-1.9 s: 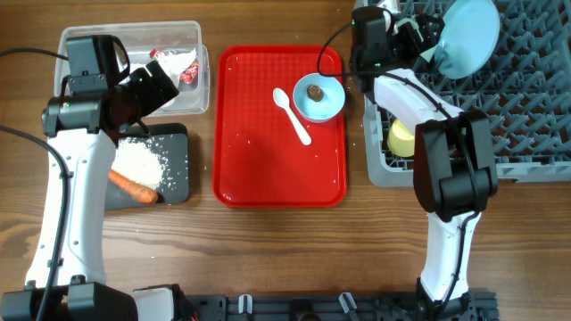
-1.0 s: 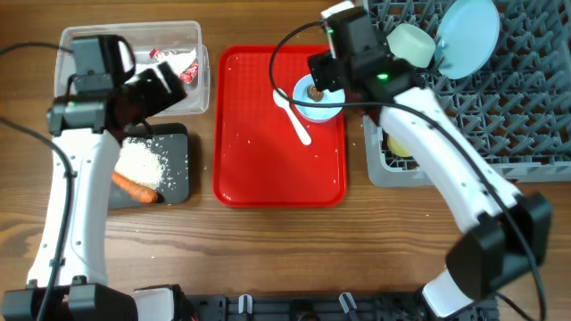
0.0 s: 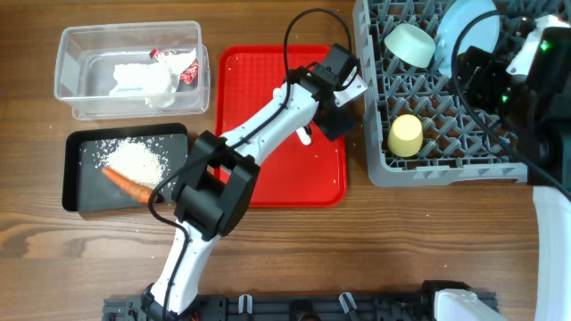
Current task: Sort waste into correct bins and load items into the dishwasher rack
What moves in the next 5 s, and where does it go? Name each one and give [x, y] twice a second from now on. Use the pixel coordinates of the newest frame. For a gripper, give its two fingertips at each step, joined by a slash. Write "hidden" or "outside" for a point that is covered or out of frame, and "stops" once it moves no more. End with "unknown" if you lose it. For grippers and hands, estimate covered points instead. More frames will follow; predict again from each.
small light blue bowl: hidden [303, 95] hidden [145, 134] [135, 146] [135, 141] [161, 136] [221, 151] [256, 160] stops
white plastic spoon: [292, 115] [271, 132] [262, 139] stops
brown food scrap: hidden hidden hidden [137, 141] hidden hidden [127, 161] stops
robot's left gripper: [319, 98]/[341, 127] [325, 114]/[328, 118] [306, 89]/[306, 89] [178, 117]/[178, 117] [153, 139]/[153, 139] [127, 129]/[127, 129] [171, 107]/[171, 107] [285, 156]/[285, 156] [263, 157]/[289, 169] [135, 102]/[175, 90] [120, 121]/[154, 101]
robot's right gripper: [457, 60]/[512, 79] [452, 62]/[505, 81] [452, 62]/[505, 81] [451, 63]/[504, 82] [447, 66]/[499, 83] [445, 67]/[498, 83] [445, 68]/[498, 83] [435, 71]/[486, 85] [430, 72]/[481, 83] [329, 90]/[363, 87] [270, 149]/[290, 141]

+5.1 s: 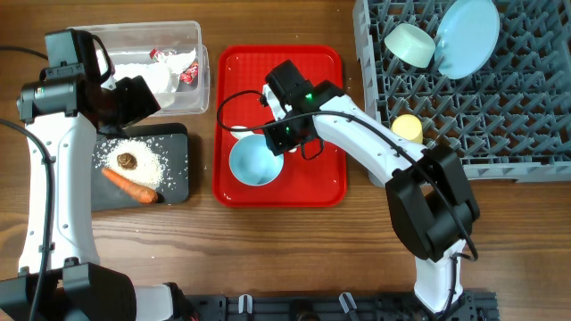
small light blue bowl: [256, 160] [259, 158] [278, 125] [346, 73] [447, 63] [463, 73] [459, 80] hidden hidden [421, 102] [421, 102]
robot's left gripper: [120, 121]/[154, 102] [119, 121]/[155, 101] [116, 123]/[158, 99] [116, 122]/[158, 99] [115, 117]/[157, 94] stops
robot's right gripper: [271, 146]/[288, 139] [277, 148]/[288, 143] [286, 145]/[286, 145] [423, 38]/[424, 38] [484, 52]/[484, 52] [476, 71]/[476, 71] [470, 73]/[470, 73] [429, 83]/[445, 75] [383, 85]/[427, 66] [252, 111]/[273, 94] [264, 140]/[270, 131]

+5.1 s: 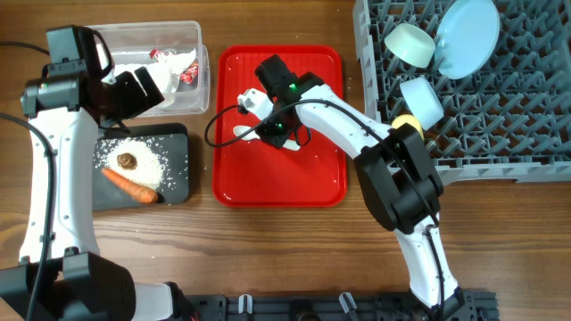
white plastic spoon: [266, 137] [266, 139] [313, 96] hidden hidden hidden hidden hidden hidden hidden hidden
robot's right gripper: [265, 140]/[269, 134] [268, 147]/[274, 138] [288, 123]/[289, 123] [395, 62]/[396, 62] [397, 77]/[411, 76] [394, 57]/[446, 49] [452, 71]/[528, 57] [418, 128]/[480, 117] [392, 169]/[441, 158] stops

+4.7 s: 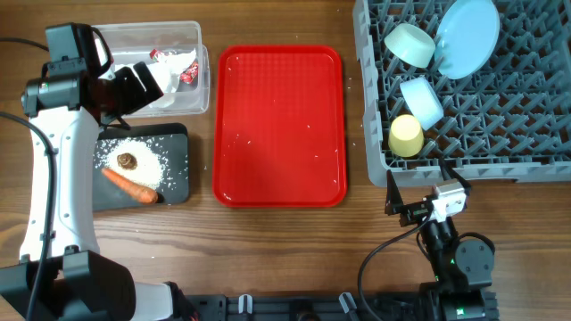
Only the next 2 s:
robot's left gripper: [115, 109]/[156, 87] [105, 69]/[155, 55] [160, 155]/[203, 161] [159, 169]/[201, 170] [159, 169]/[201, 170]

